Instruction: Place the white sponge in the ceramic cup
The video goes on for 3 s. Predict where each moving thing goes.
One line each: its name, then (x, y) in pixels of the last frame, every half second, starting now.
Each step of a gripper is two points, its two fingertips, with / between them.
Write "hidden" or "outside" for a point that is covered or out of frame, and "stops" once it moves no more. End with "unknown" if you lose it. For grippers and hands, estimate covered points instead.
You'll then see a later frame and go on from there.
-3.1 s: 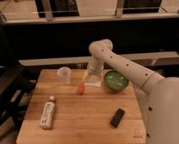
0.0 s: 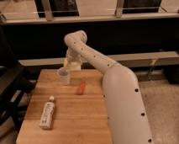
white sponge: (74, 66) (72, 66) (70, 66) (67, 67) (65, 68) stops
robot's right gripper: (75, 67)/(70, 68) (78, 66)/(67, 68) (75, 66)/(65, 69) (64, 68)/(63, 69) (66, 68)/(62, 69) (70, 66)/(58, 71) (72, 64)/(57, 70)

